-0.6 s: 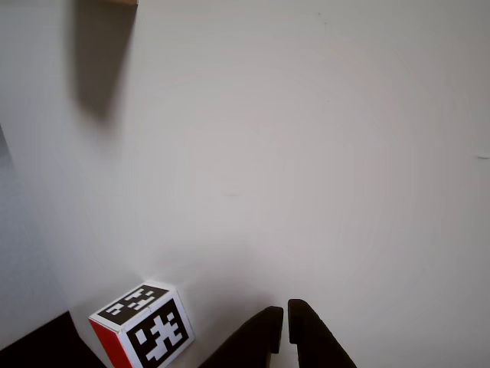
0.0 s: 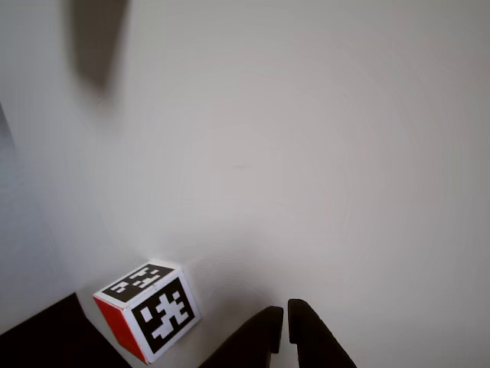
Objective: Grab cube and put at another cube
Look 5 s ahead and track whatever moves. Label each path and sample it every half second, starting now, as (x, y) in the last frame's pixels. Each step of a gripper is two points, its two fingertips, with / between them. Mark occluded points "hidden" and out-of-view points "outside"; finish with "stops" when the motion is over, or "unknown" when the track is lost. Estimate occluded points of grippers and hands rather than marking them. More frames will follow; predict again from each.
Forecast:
wooden block with green top: hidden hidden (241, 124) (229, 172) (213, 247) (194, 294) (189, 296) (191, 290) (202, 293) stops
black robot gripper: (278, 308)/(294, 301) (214, 304)/(295, 299) (151, 299)/(295, 297) (122, 299)/(296, 296) (116, 299)/(296, 296) (107, 301)/(296, 296) (110, 301)/(296, 296) (121, 299)/(296, 295) (133, 298)/(296, 295) stops

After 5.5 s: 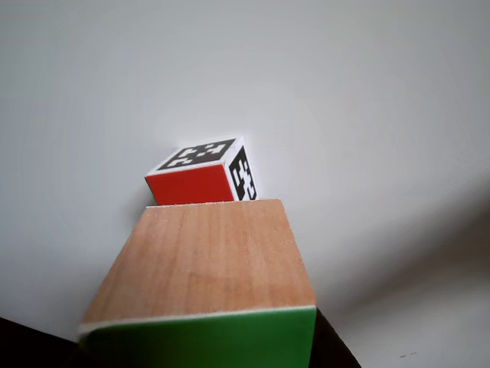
wooden block with green top: (204, 292) (204, 292) (204, 292) (204, 292) (204, 286) (201, 256) (198, 226) (252, 182) (332, 193) (225, 294) (84, 320)
black robot gripper: (136, 297)/(296, 295) (136, 297)/(296, 295) (136, 297)/(296, 295) (136, 297)/(296, 295) (133, 298)/(296, 295) (121, 298)/(296, 295) (110, 299)/(296, 294) (109, 300)/(296, 295) (155, 299)/(295, 297) (244, 303)/(294, 300) (278, 308)/(294, 301)

